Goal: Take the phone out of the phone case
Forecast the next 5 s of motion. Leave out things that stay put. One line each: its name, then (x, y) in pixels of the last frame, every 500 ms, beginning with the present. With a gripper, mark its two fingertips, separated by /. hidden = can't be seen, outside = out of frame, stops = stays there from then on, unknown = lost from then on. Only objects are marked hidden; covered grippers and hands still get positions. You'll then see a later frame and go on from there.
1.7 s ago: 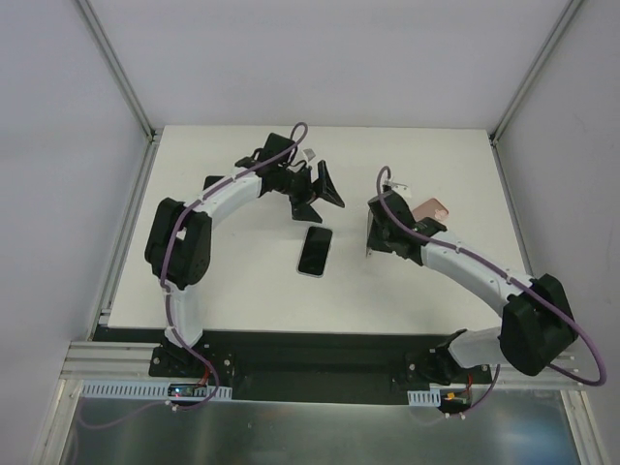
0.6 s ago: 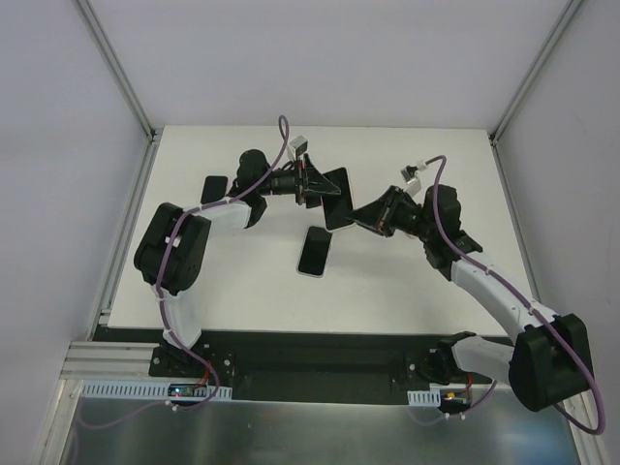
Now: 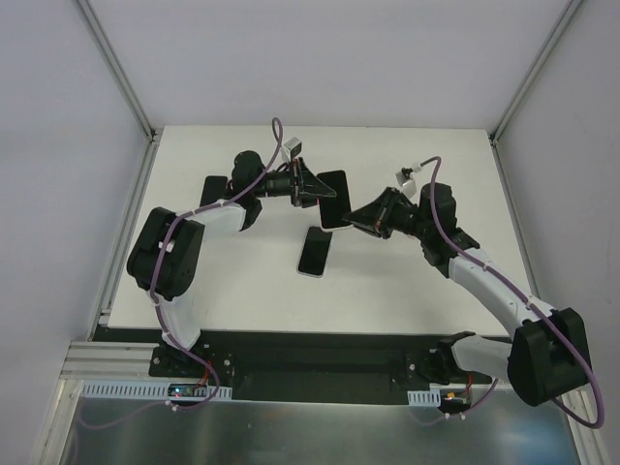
robot's right gripper: (345, 217)/(346, 218) (339, 209)/(339, 210) (344, 207)/(346, 209) (353, 215)/(358, 217) (351, 225)/(356, 227) (355, 218)/(361, 220) (349, 219)/(355, 221) (344, 221)/(350, 222) (351, 212)/(356, 213) stops

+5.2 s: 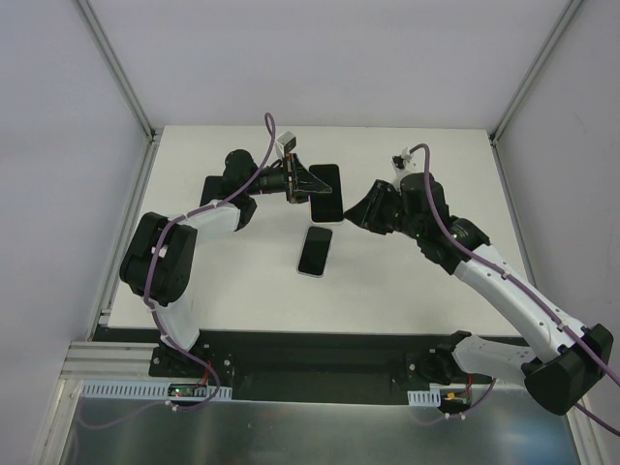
teal phone with black screen: (325, 194) (325, 193) (325, 193) (325, 193) (325, 191) (325, 191) (324, 191) (321, 191) (315, 187) (306, 179) (305, 178)
translucent beige phone case: (325, 194) (325, 193) (325, 193) (325, 193) (325, 192) (325, 192) (324, 192) (321, 192) (315, 187) (306, 179) (305, 179)
robot's left gripper: (331, 191)/(331, 189) (331, 190)/(331, 188) (331, 189)/(331, 188) (331, 189)/(331, 188) (331, 189)/(331, 187) (331, 189)/(331, 187) (331, 189)/(331, 187) (328, 189)/(328, 187) (321, 183)/(321, 181) (316, 176)/(316, 174) (314, 175)/(313, 173)
robot's right gripper: (347, 213)/(352, 215) (351, 216)/(356, 217) (350, 218)/(355, 219) (347, 219)/(352, 220) (346, 218)/(352, 219) (349, 214)/(355, 215) (347, 214)/(352, 215) (342, 214)/(348, 215) (326, 210)/(331, 214) (307, 203)/(310, 207) (305, 201)/(305, 202)

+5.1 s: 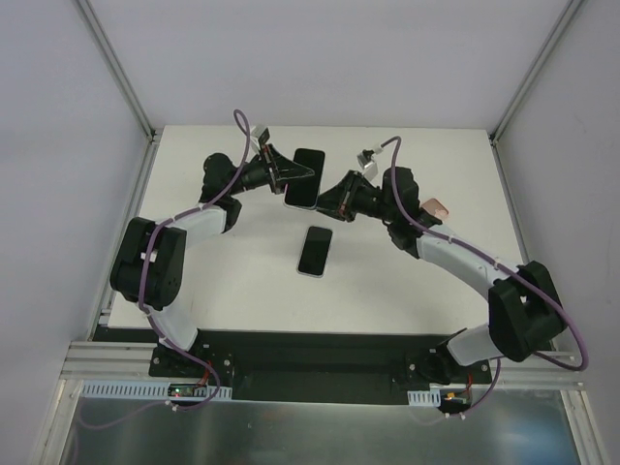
teal phone with black screen: (305, 178) (325, 202) (347, 227) (368, 251) (368, 251) (361, 248) (352, 246) (348, 245) (342, 244) (329, 224) (297, 199)
translucent beige phone case: (305, 179) (326, 202) (348, 227) (370, 251) (369, 251) (363, 248) (355, 246) (352, 245) (350, 245) (361, 231) (368, 196)
robot's left gripper: (315, 176)/(315, 174) (325, 207)/(327, 188) (321, 216)/(327, 196) (319, 220)/(327, 201) (332, 239)/(342, 222) (340, 260)/(353, 244) (341, 263)/(356, 252) (340, 262)/(354, 260) (341, 264)/(346, 265) (337, 255)/(339, 255) (286, 215)/(288, 215)
robot's right gripper: (308, 202)/(309, 203) (359, 214)/(360, 215) (382, 256)/(383, 256) (373, 265)/(377, 264) (371, 265)/(374, 265) (364, 265)/(367, 265) (353, 265)/(356, 266) (351, 264)/(353, 264) (345, 266)/(347, 266) (350, 261)/(352, 262) (361, 214)/(363, 215)

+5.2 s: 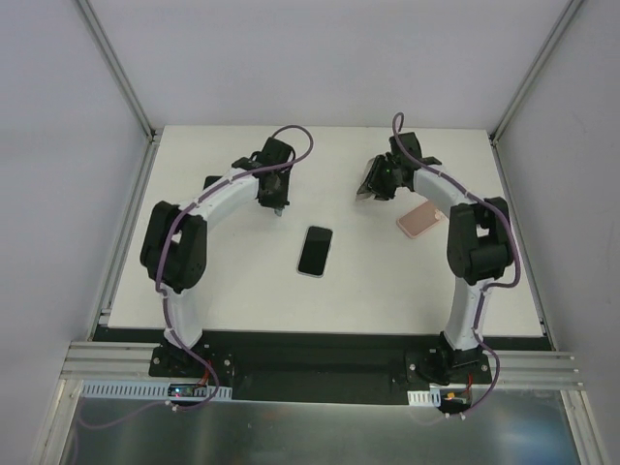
teal phone with black screen: (280, 192) (270, 188) (267, 187) (267, 187) (267, 187) (267, 187) (267, 187) (267, 187) hidden hidden (267, 187)
translucent beige phone case: (368, 179) (378, 188) stops
black phone in clear case: (315, 251) (315, 251) (315, 251) (315, 251) (315, 251) (317, 252) (328, 250) (331, 254) (337, 249) (341, 244) (332, 240)
robot's left gripper: (279, 207)/(281, 208) (260, 195)/(270, 198) (257, 208)/(287, 211) (298, 252)/(328, 261) (298, 257)/(328, 265) (306, 254)/(327, 262) (318, 255)/(340, 262) (323, 259)/(344, 264) (308, 234)/(336, 236) (305, 240)/(330, 242) (315, 246)/(326, 239)
robot's right gripper: (360, 192)/(367, 196) (372, 199)/(397, 213) (378, 237)/(405, 249) (381, 238)/(409, 251) (380, 240)/(408, 253) (377, 239)/(405, 252) (359, 234)/(381, 251) (346, 238)/(347, 239) (340, 230)/(341, 231) (354, 223)/(355, 224) (340, 213)/(341, 213)

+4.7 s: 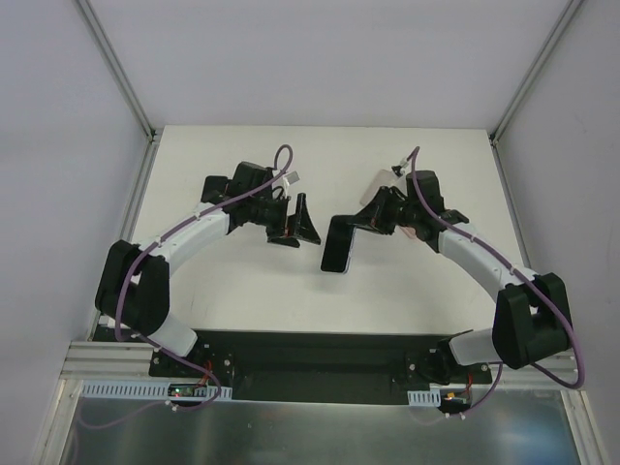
black phone in clear case: (338, 244) (328, 237) (322, 230) (322, 225) (319, 219) (312, 205) (309, 197) (307, 194) (305, 192) (302, 193) (299, 194)
robot's left gripper: (302, 245)/(322, 241) (322, 242)/(327, 233) (324, 231)/(325, 230) (323, 225)/(324, 224) (322, 222)/(323, 220) (312, 205)/(313, 203) (310, 195)/(310, 194) (308, 193)/(307, 191) (306, 192)/(306, 190) (307, 197)/(307, 195) (302, 193)/(301, 191)
robot's right gripper: (349, 222)/(350, 222) (335, 212)/(336, 212) (330, 208)/(330, 209) (340, 222)/(360, 230) (341, 241)/(354, 244) (326, 232)/(327, 233) (320, 220)/(320, 221) (322, 213)/(323, 216) (323, 212)/(323, 213) (320, 218)/(320, 218) (311, 214)/(311, 215)

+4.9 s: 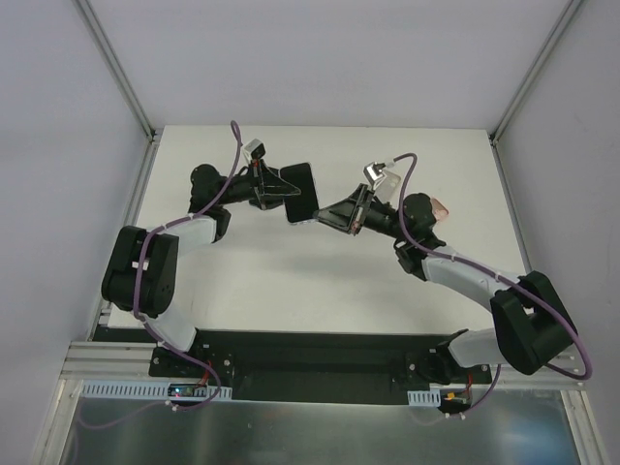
black phone in clear case: (299, 194) (298, 198) (297, 201) (300, 198) (300, 192) (298, 185) (296, 179) (300, 180) (307, 186) (312, 190) (313, 188)
robot's left gripper: (302, 193)/(302, 191) (300, 194)/(300, 192) (304, 194)/(304, 191) (305, 190)/(305, 187) (306, 187)/(306, 184) (305, 181)/(304, 179) (302, 174)/(301, 171) (319, 190)/(318, 187) (313, 184)/(312, 182) (319, 183)/(319, 181) (320, 181)/(319, 178)
robot's right gripper: (312, 214)/(312, 215) (307, 220)/(307, 220) (304, 230)/(304, 230) (307, 224)/(307, 224) (313, 220)/(313, 220) (311, 213)/(312, 213) (308, 206)/(308, 205) (302, 215)/(302, 215) (332, 229)/(349, 226) (325, 218)/(346, 219) (323, 221)/(345, 226)

